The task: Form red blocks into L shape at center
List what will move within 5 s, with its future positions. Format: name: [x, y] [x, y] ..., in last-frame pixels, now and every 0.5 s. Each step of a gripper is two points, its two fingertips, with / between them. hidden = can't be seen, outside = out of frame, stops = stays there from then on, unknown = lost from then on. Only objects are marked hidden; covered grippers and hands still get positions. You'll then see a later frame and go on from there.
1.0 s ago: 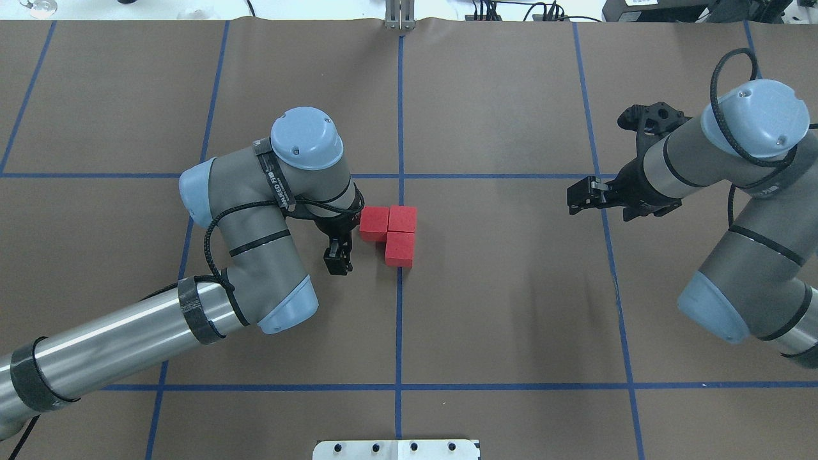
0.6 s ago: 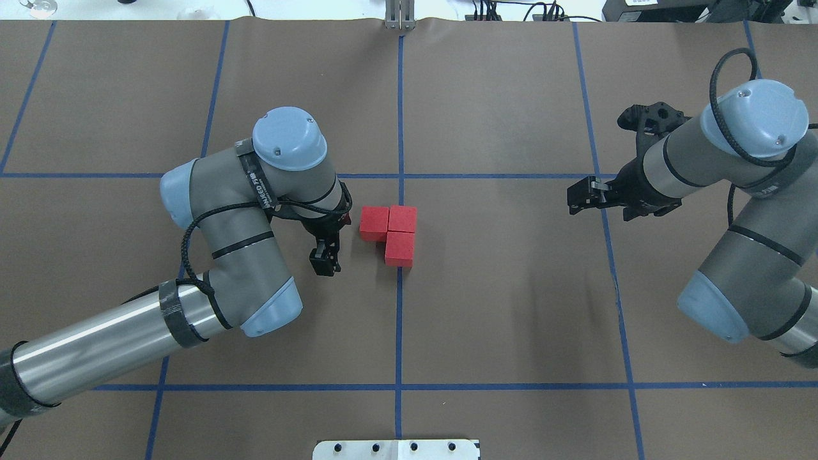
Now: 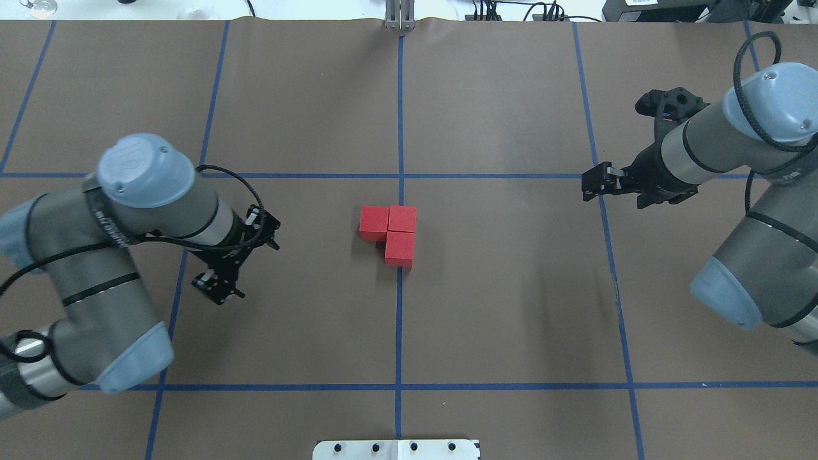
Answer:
robot's left gripper: [247, 291]/[278, 248] [127, 272]/[174, 239] outside/[35, 215] outside outside outside outside outside outside stops
robot's right gripper: [587, 197]/[636, 204] [648, 180]/[699, 185] [743, 166]/[792, 168] outside outside outside outside outside outside stops

